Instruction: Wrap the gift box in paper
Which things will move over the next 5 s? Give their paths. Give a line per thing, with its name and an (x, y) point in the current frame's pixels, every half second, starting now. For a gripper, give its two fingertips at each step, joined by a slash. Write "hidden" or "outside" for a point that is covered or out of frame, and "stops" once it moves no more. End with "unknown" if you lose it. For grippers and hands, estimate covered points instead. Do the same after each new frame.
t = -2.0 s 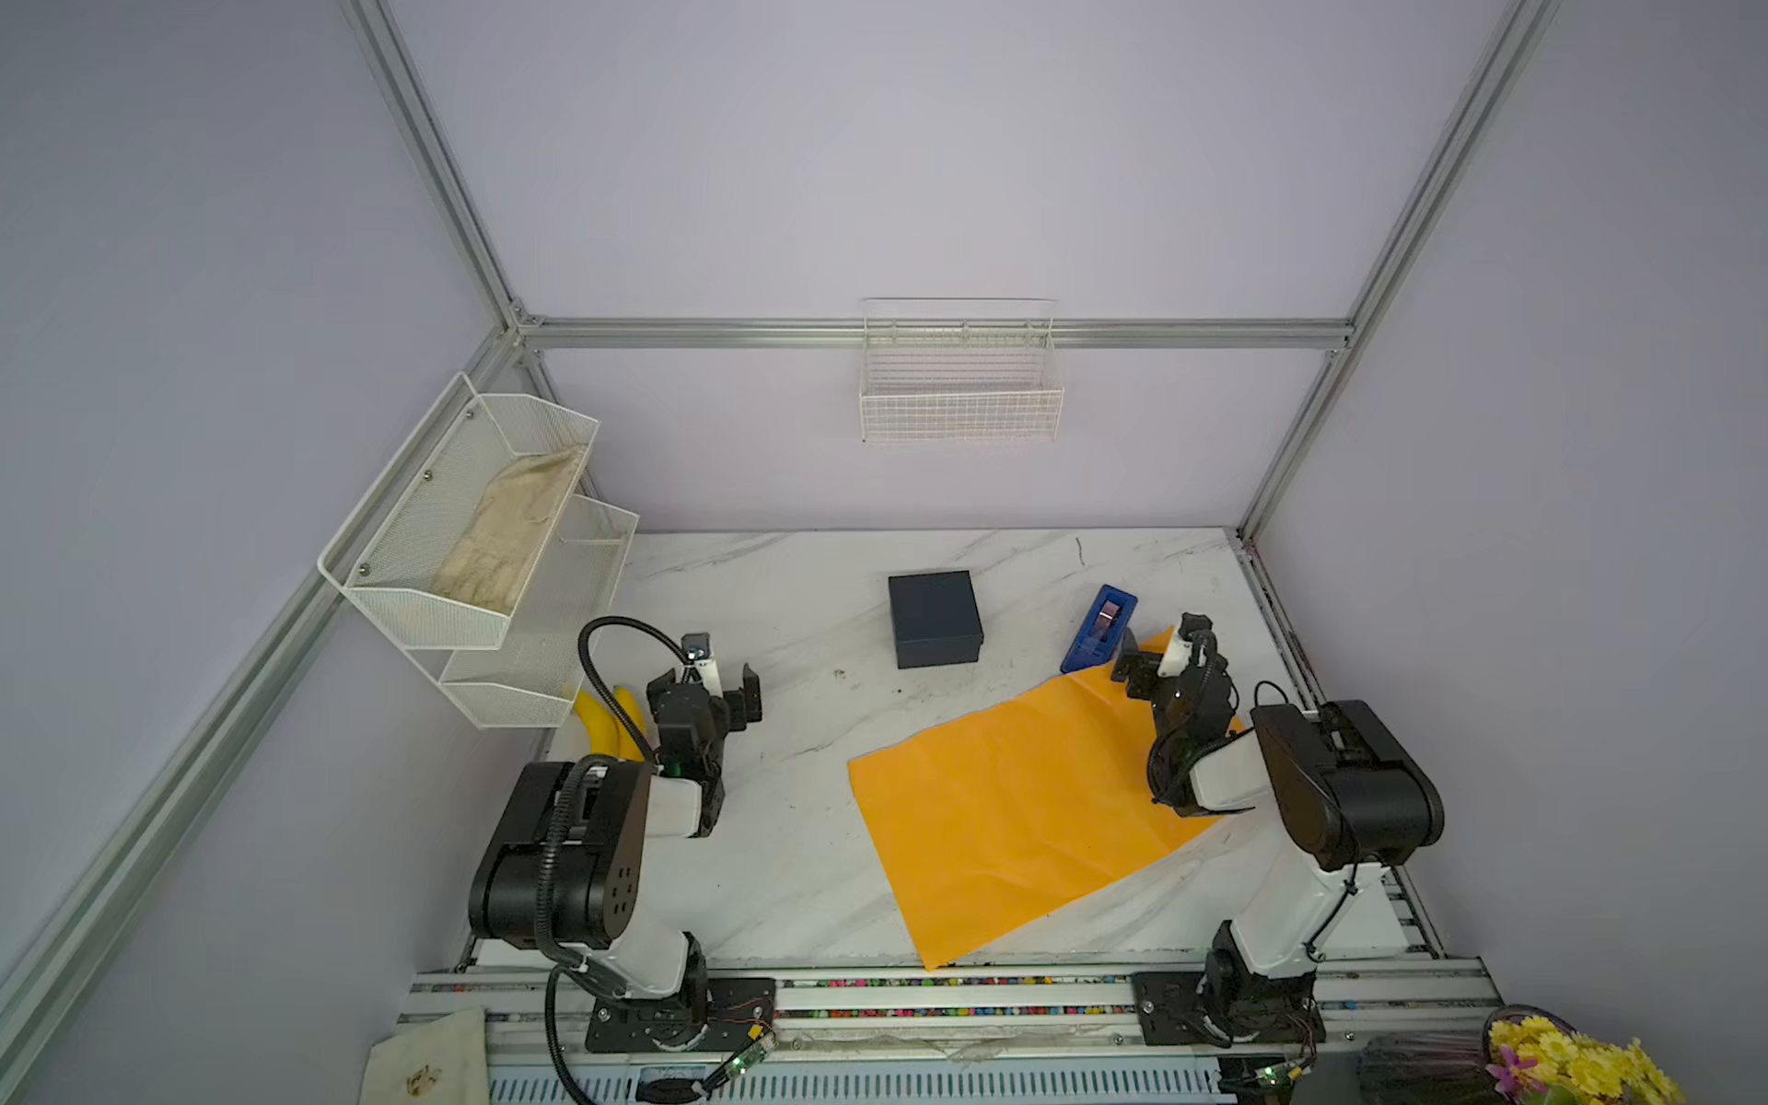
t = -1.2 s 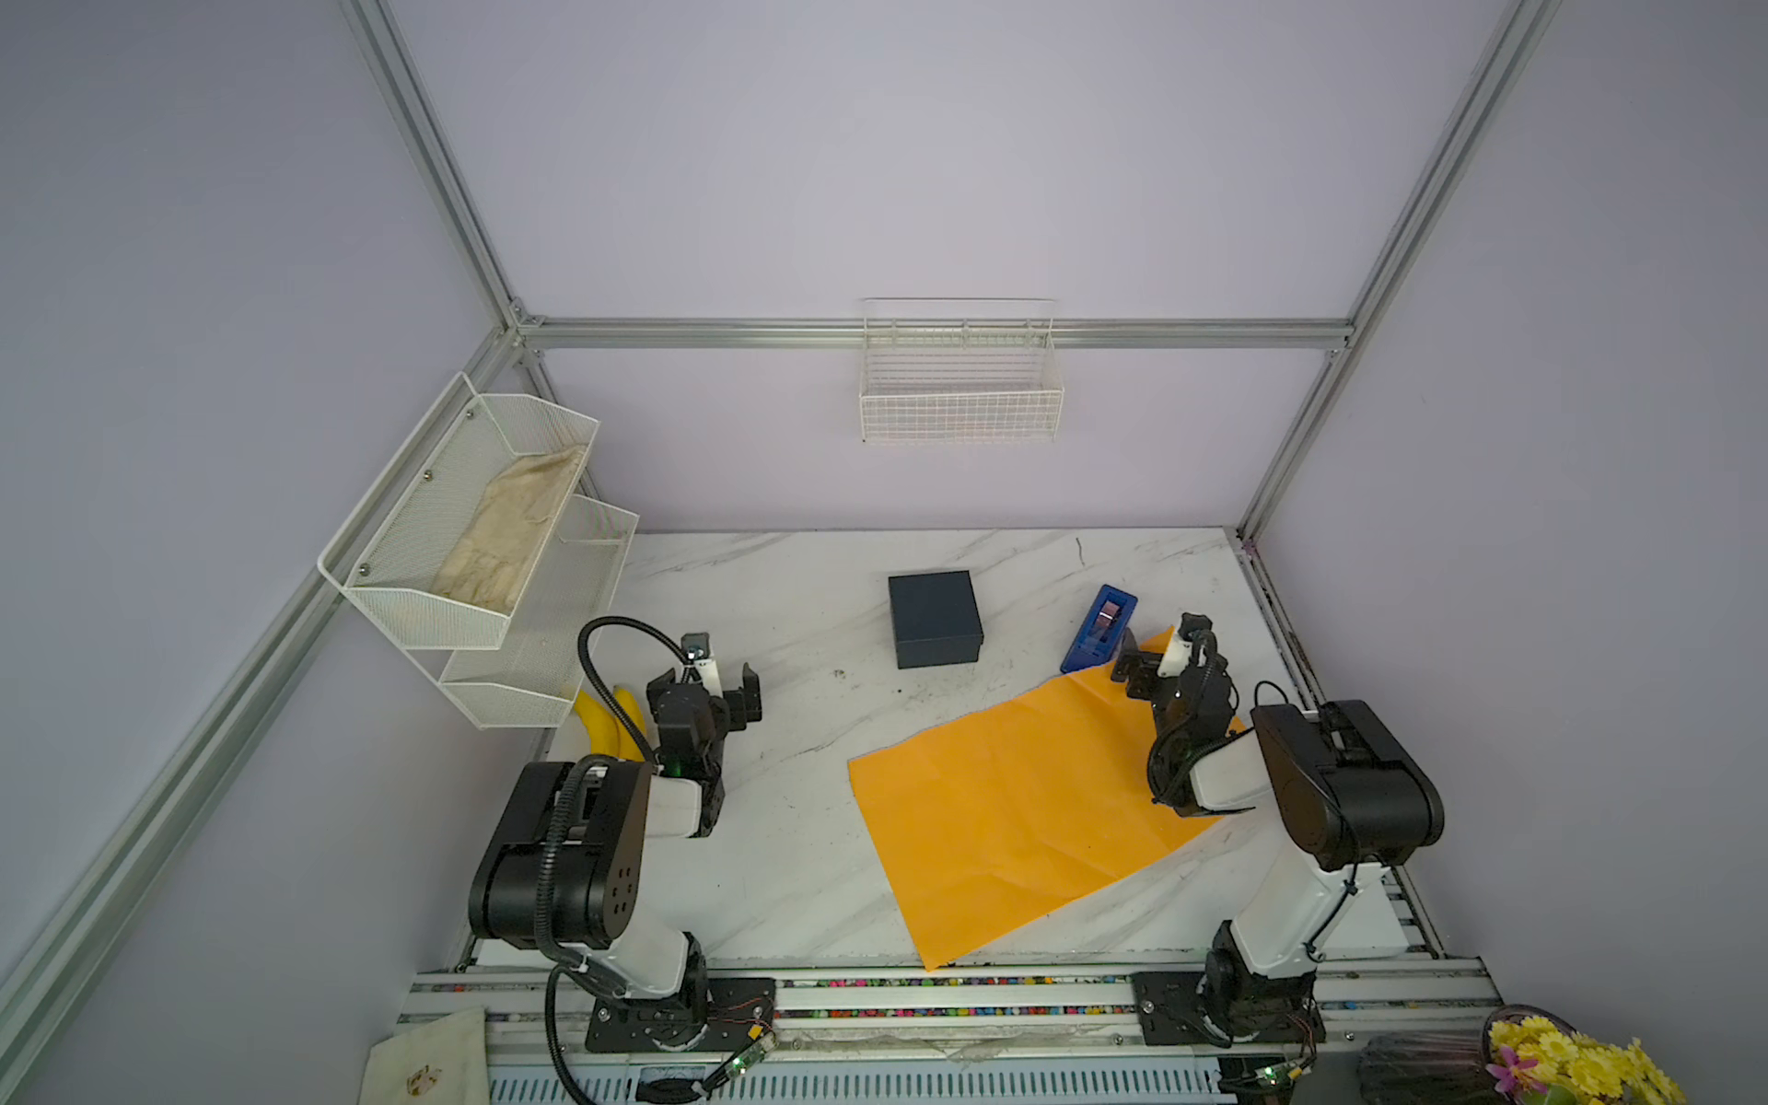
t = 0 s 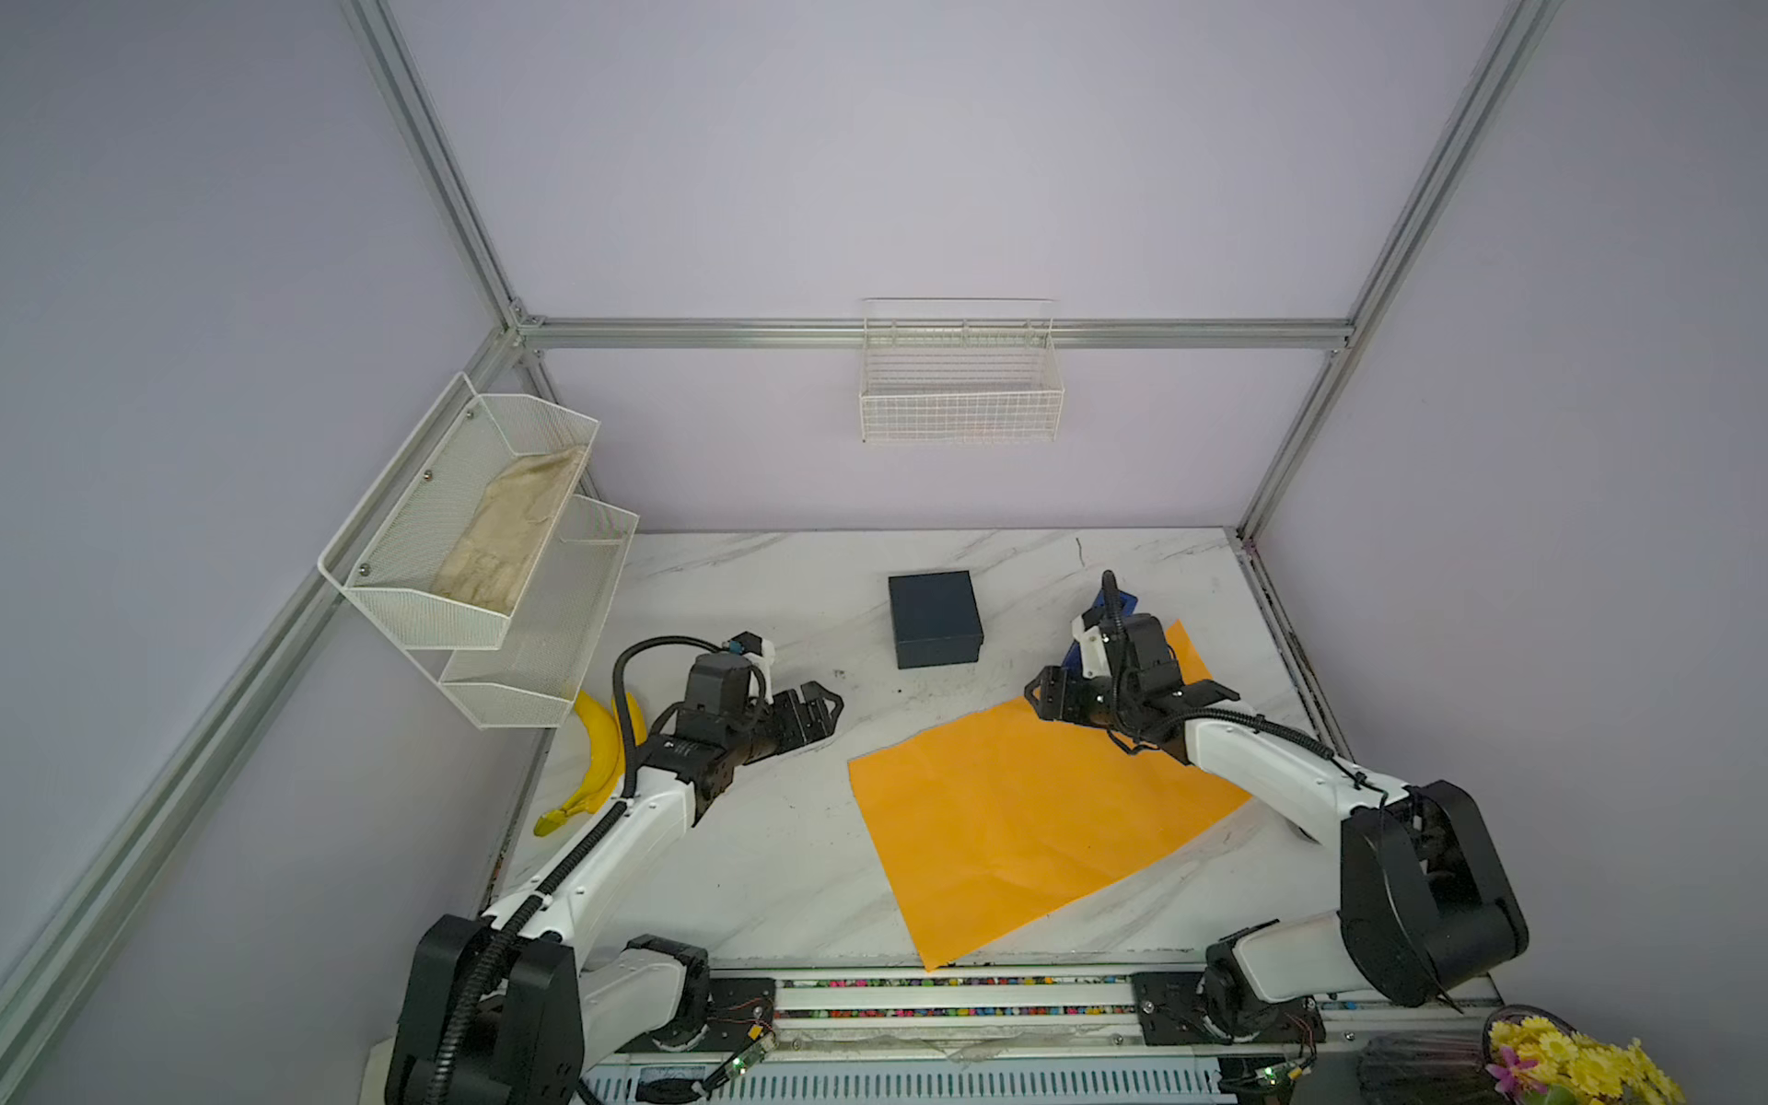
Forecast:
robot's left gripper: (794, 724)/(844, 704) (844, 829)/(886, 798) (876, 826)/(911, 795) (864, 817)/(900, 785) (843, 794)/(888, 765) (876, 767)/(912, 741) (873, 810)/(900, 788) (866, 816)/(867, 816) (807, 763)/(808, 762) (851, 763)/(869, 754) (881, 769)/(905, 755)
robot's right gripper: (1027, 694)/(1068, 701) (1006, 769)/(1042, 780) (1001, 768)/(1036, 779) (1000, 766)/(1034, 778) (1000, 766)/(1034, 778) (1000, 766)/(1034, 778) (1000, 767)/(1034, 778) (1002, 769)/(1036, 781) (1037, 696)/(1081, 707) (1160, 652)/(1209, 678) (1185, 652)/(1230, 690)

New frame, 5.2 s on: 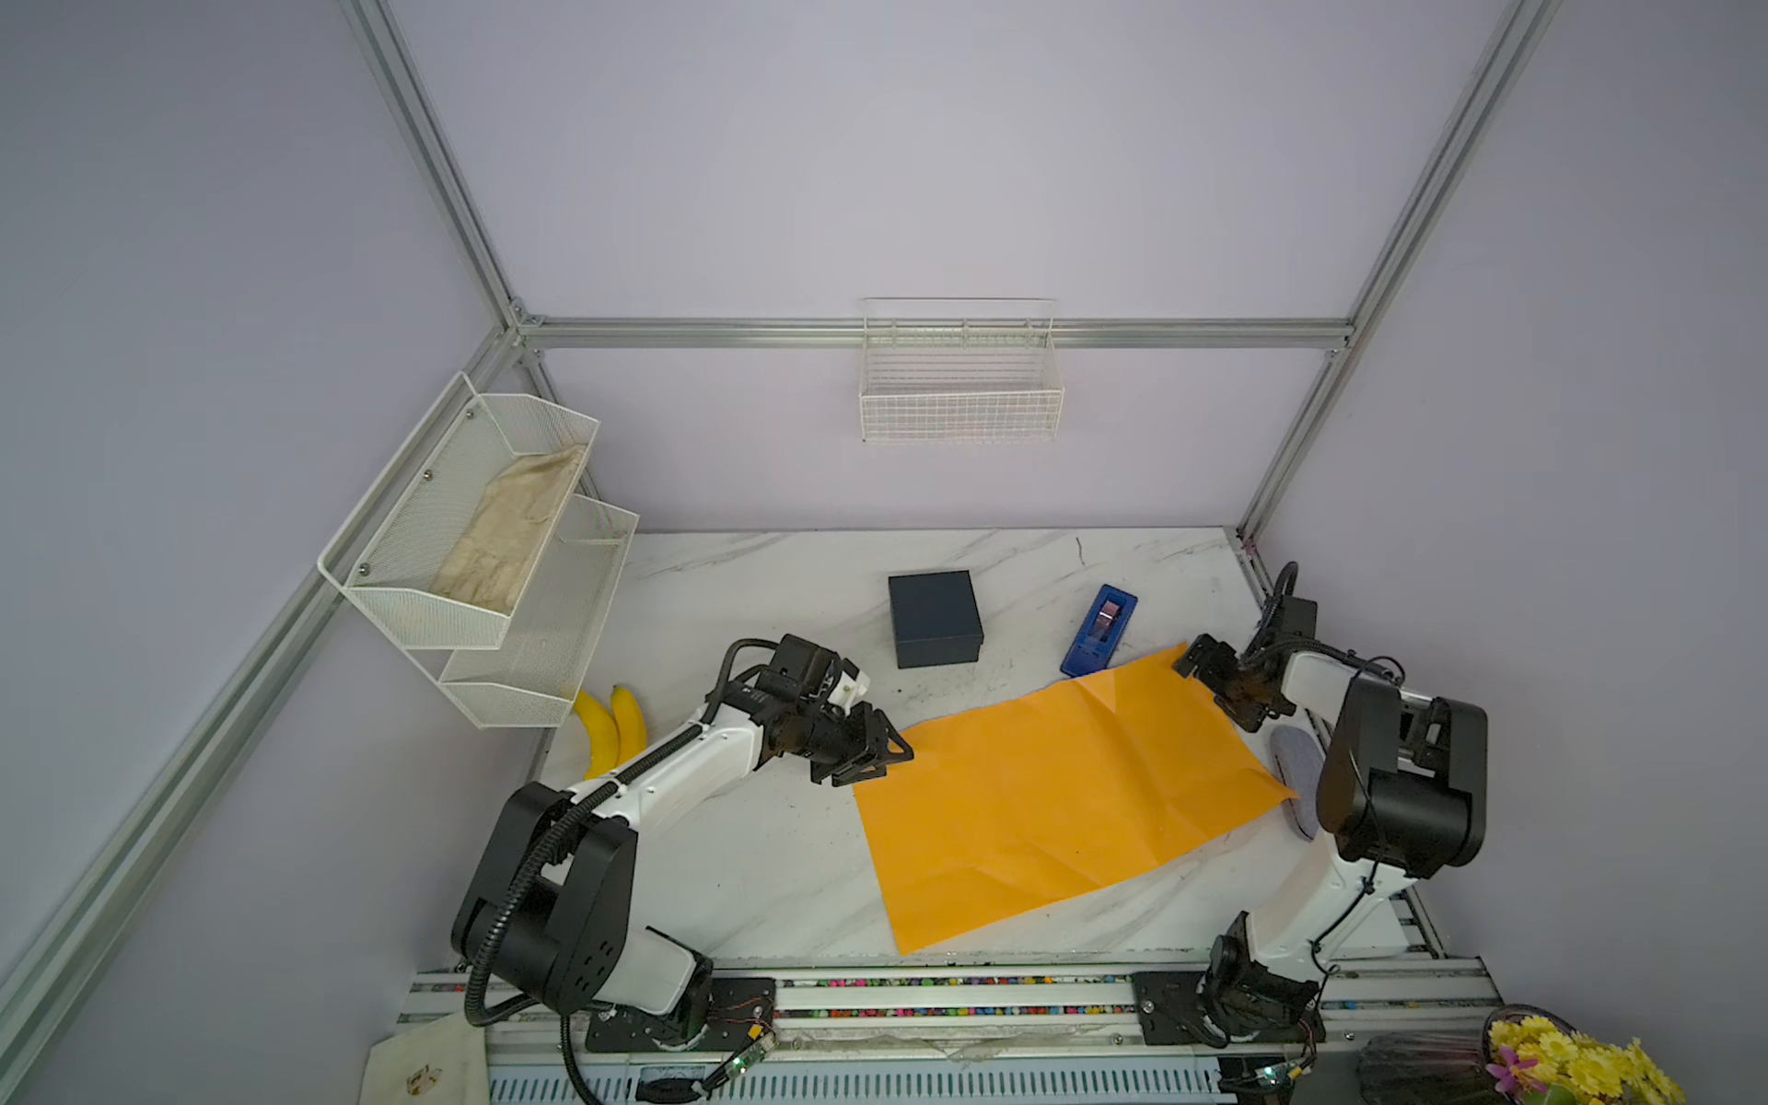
orange wrapping paper: (1052, 785) (997, 811) (955, 807) (939, 780) stops
robot's left gripper: (888, 769)/(912, 754) (878, 788)/(909, 770) (841, 797)/(875, 781) (838, 725)/(872, 716) (799, 758)/(836, 746) (798, 785)/(834, 770) (802, 803)/(837, 786) (806, 828)/(843, 809) (804, 815)/(842, 796) (840, 679)/(875, 664) (857, 636)/(889, 622)
robot's right gripper: (1175, 665)/(1219, 704) (1117, 697)/(1158, 735) (1109, 704)/(1151, 742) (1048, 712)/(1084, 740) (956, 740)/(990, 759) (965, 731)/(1005, 746) (981, 717)/(1022, 730) (1046, 678)/(1089, 698) (1048, 657)/(1085, 679) (980, 598)/(1000, 609) (979, 609)/(986, 613)

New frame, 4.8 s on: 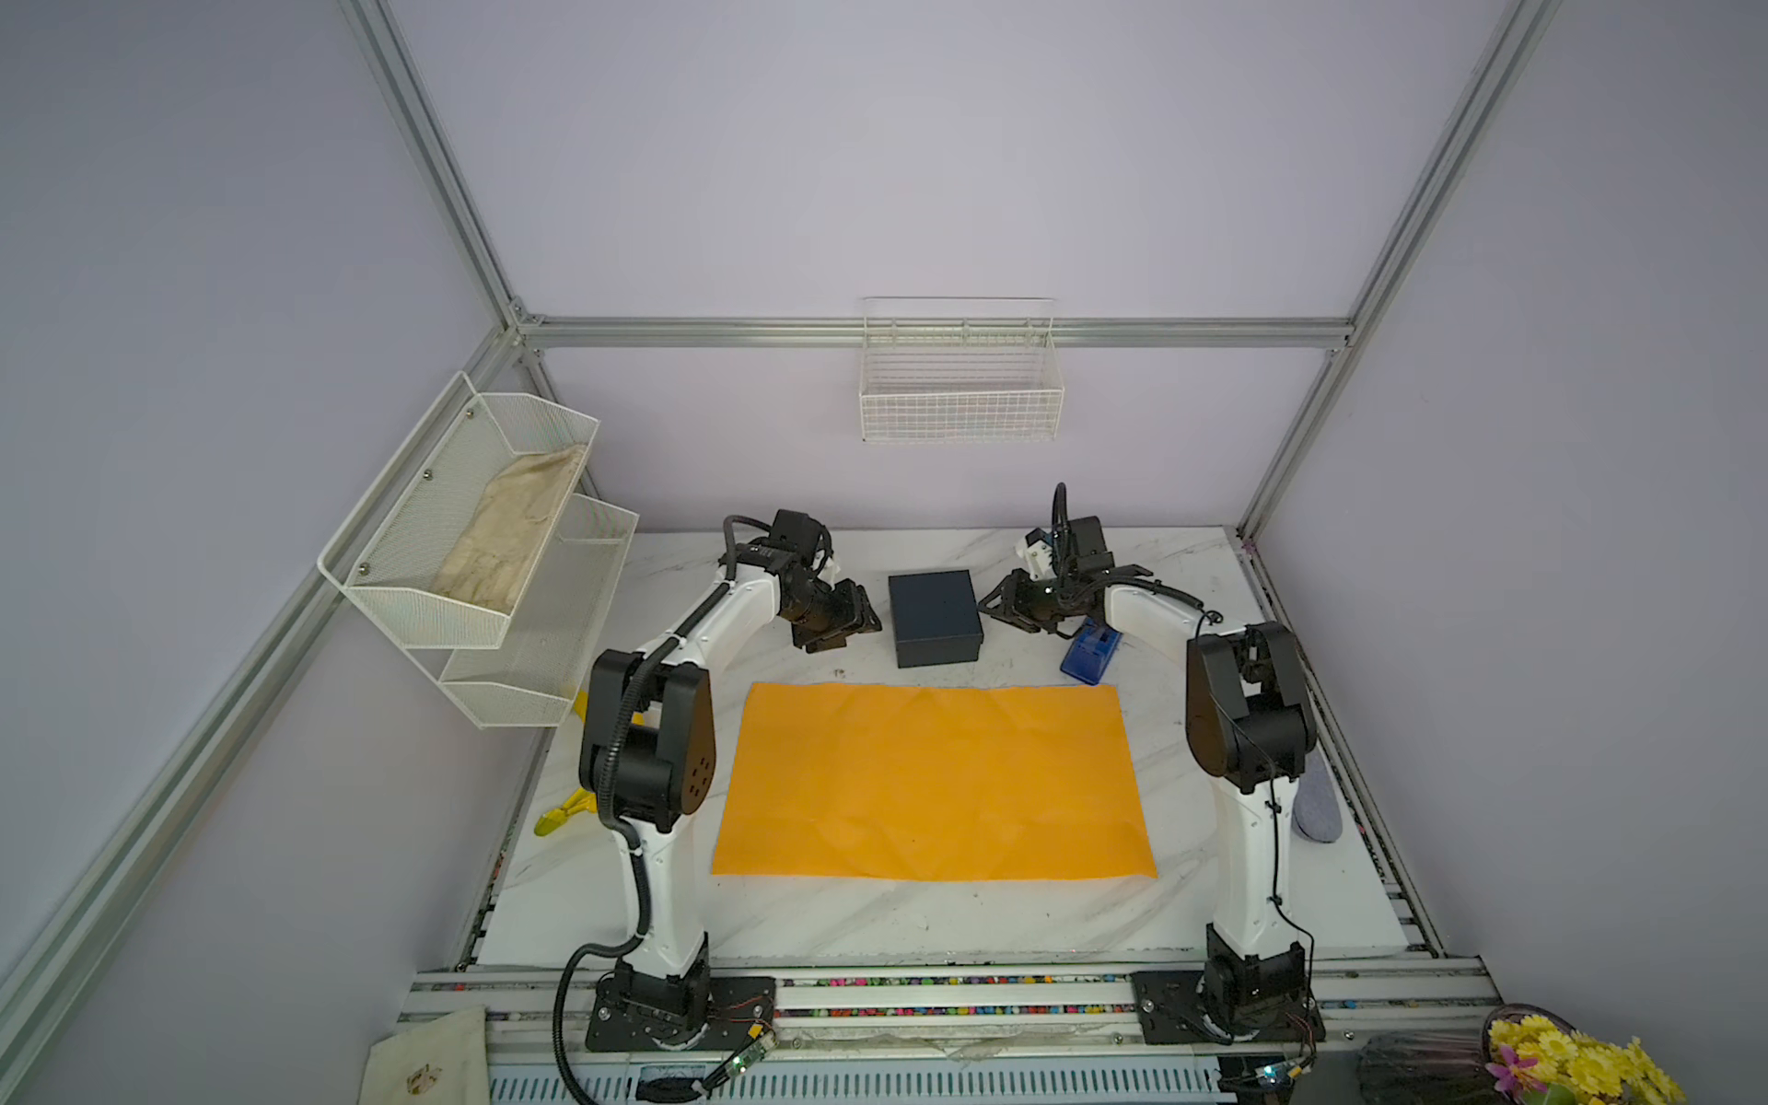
robot's left gripper: (850, 640)/(882, 626) (867, 633)/(897, 617) (871, 627)/(902, 611) (874, 632)/(906, 614) (879, 626)/(918, 601) (897, 618)/(929, 590) (914, 625)/(941, 598) (914, 630)/(941, 602) (914, 631)/(943, 601) (919, 628)/(947, 599) (937, 636)/(962, 607)

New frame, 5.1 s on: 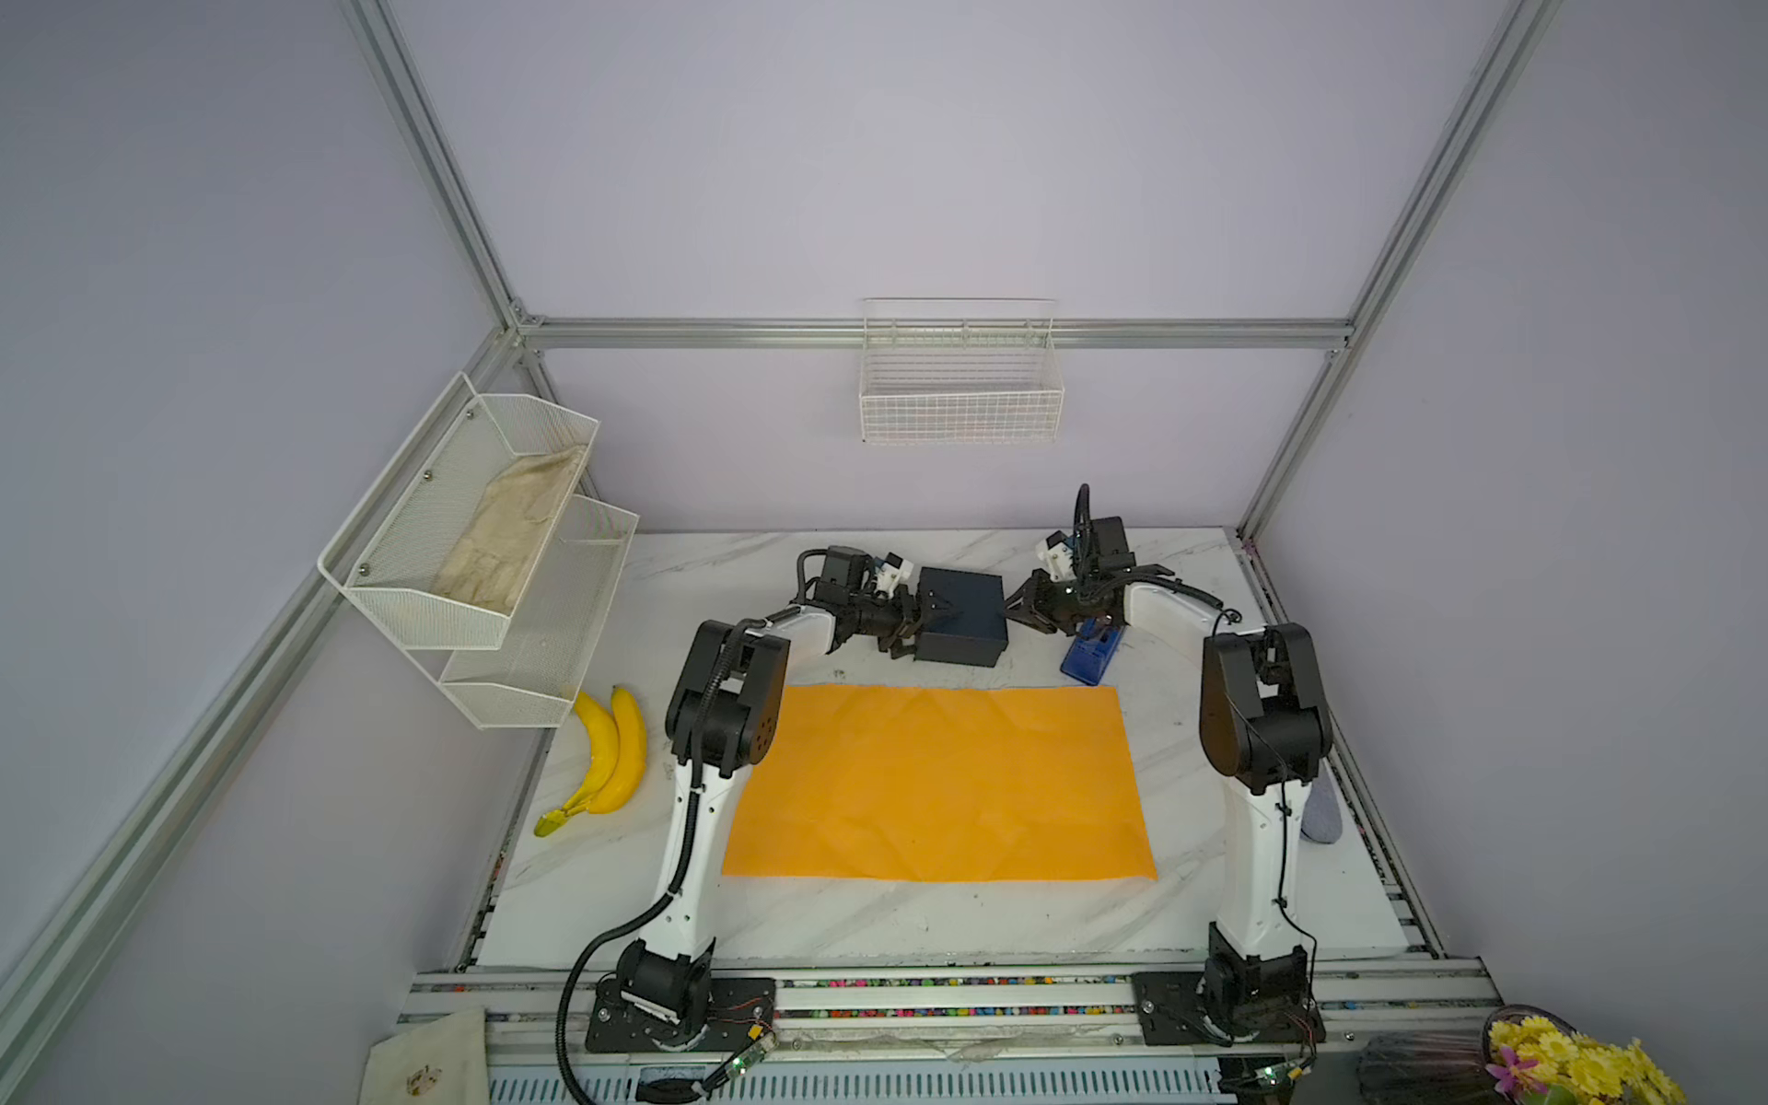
dark blue gift box: (961, 616) (961, 616) (947, 611) (959, 715) (959, 760) (942, 771) (942, 771) (933, 766) stops
robot's left gripper: (939, 636)/(963, 608) (942, 633)/(961, 610) (928, 627)/(948, 604) (936, 731)/(963, 710) (921, 766)/(959, 741) (880, 783)/(935, 767) (888, 784)/(937, 765) (879, 779)/(924, 756) stops
robot's right gripper: (1001, 609)/(1008, 613) (1006, 607)/(1014, 612) (1032, 585)/(1042, 591) (1053, 621)/(1064, 627) (1037, 649)/(1050, 655) (1007, 690)/(1039, 703) (974, 775)/(1002, 790) (956, 762)/(979, 775) stops

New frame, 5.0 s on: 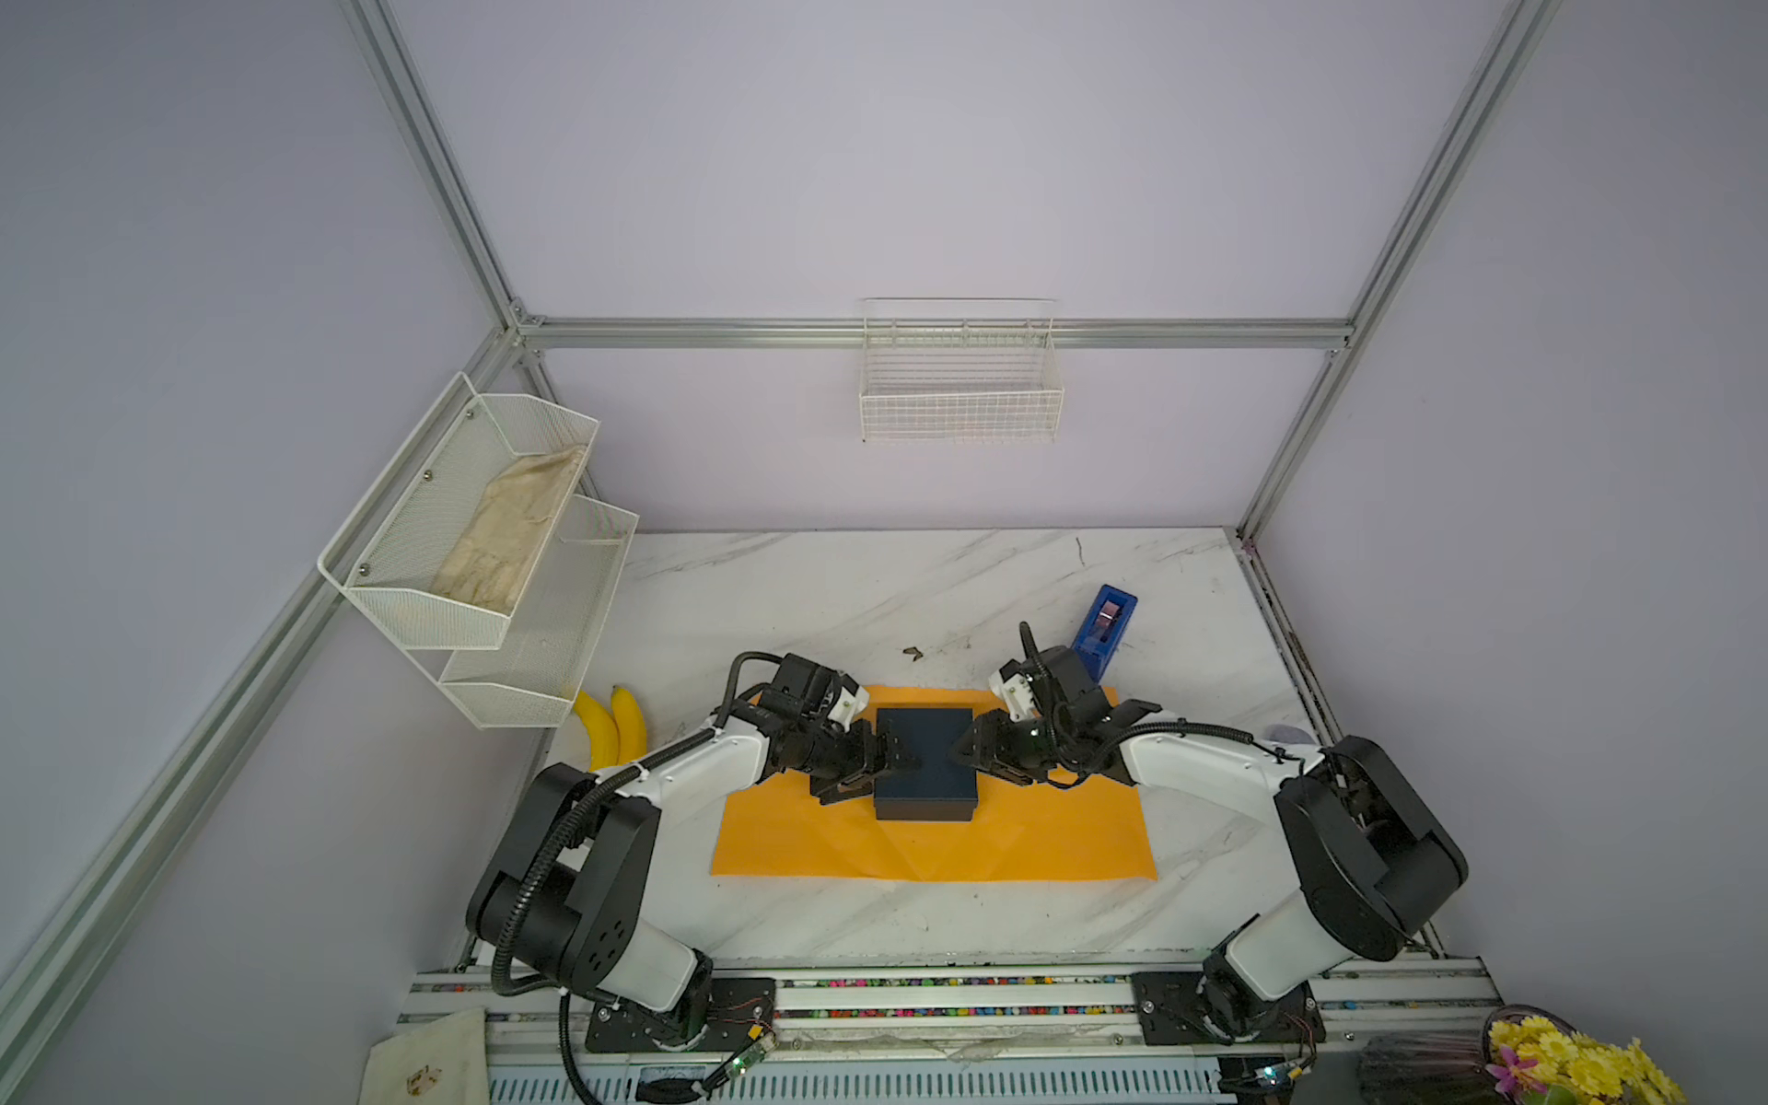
robot's right gripper: (949, 754)/(971, 765) (1000, 722)/(1021, 735) (1109, 742)/(1141, 773) (1095, 747)/(1124, 775) (1101, 741)/(1131, 768) (1101, 733)/(1125, 752) (1111, 751)/(1127, 764) (1117, 756)/(1135, 772) (1114, 742)/(1135, 760) (1110, 756)/(1130, 774) (1114, 756)/(1125, 766)

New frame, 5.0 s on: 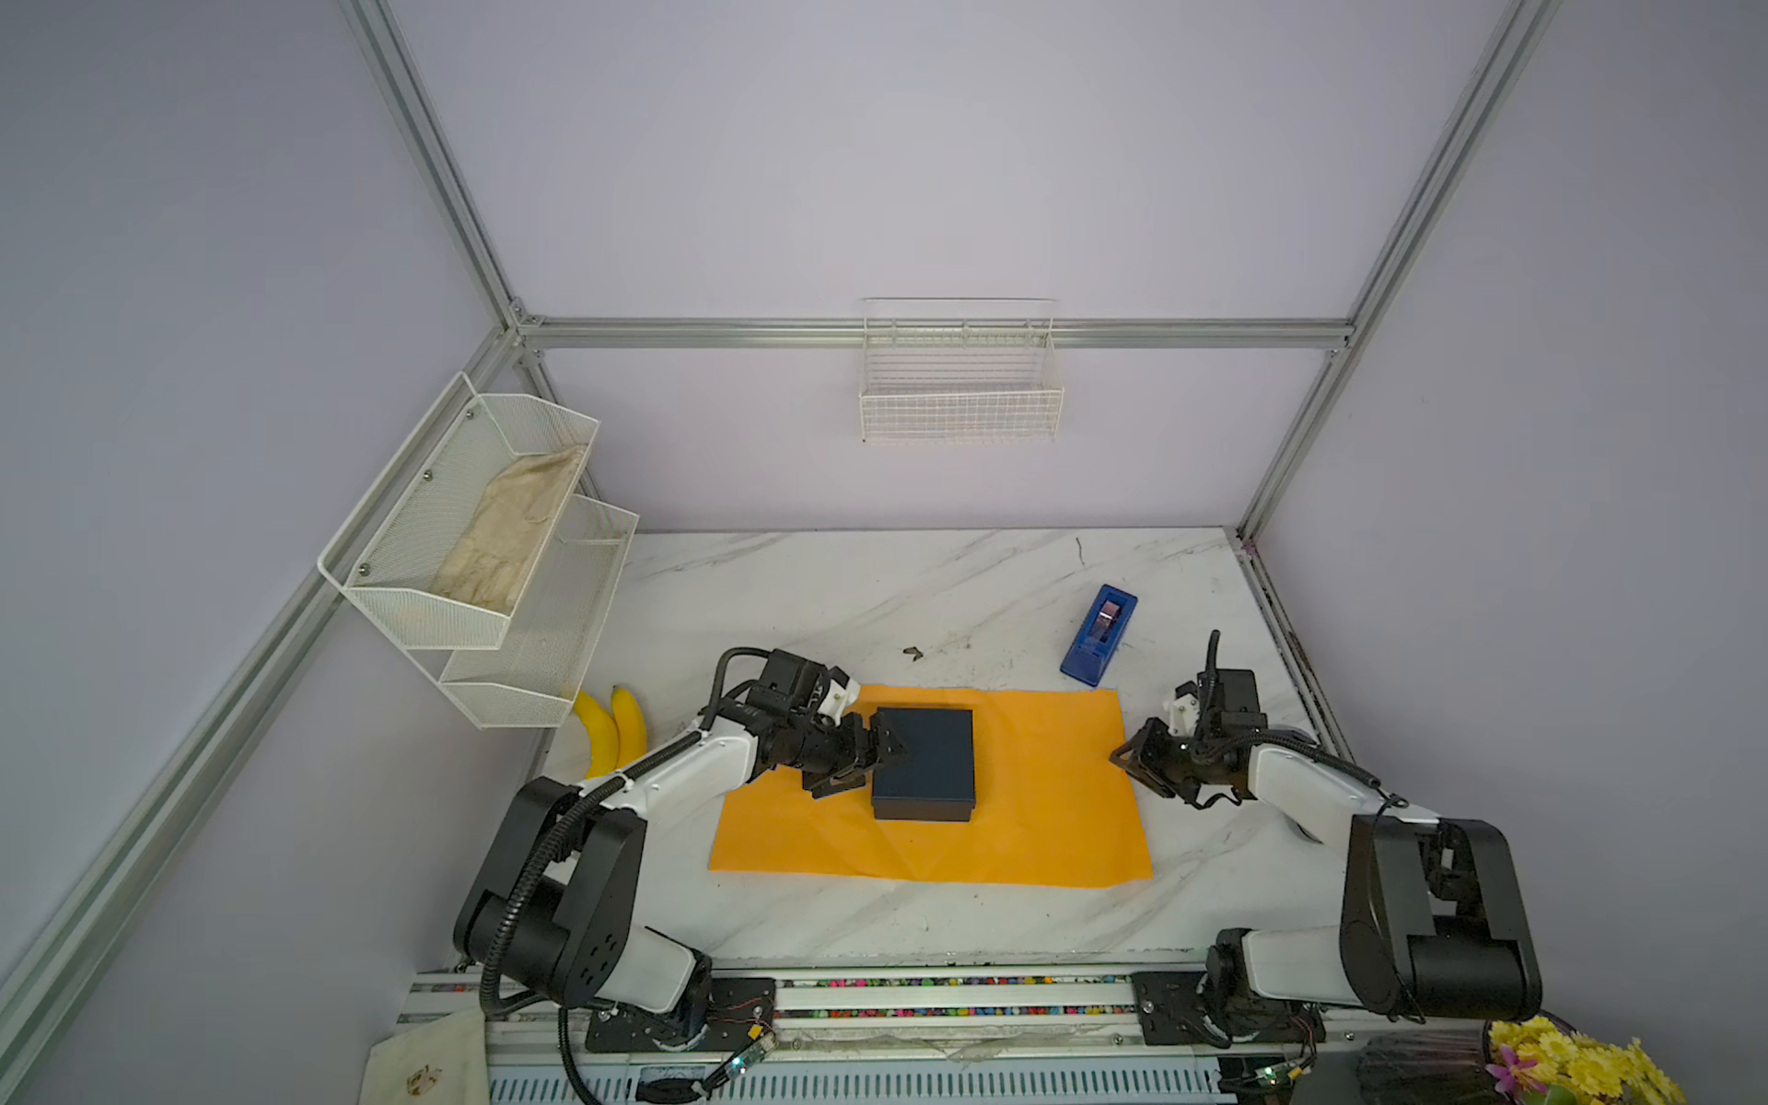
robot's right gripper: (1114, 756)/(1125, 766) (1126, 759)/(1127, 760) (1140, 734)/(1140, 735) (1117, 743)/(1141, 762) (1099, 740)/(1118, 756) (1107, 748)/(1122, 761) (1109, 720)/(1134, 737) (1087, 702)/(1107, 718) (1082, 677)/(1102, 692) (1085, 688)/(1101, 706) (1091, 712)/(1110, 735)

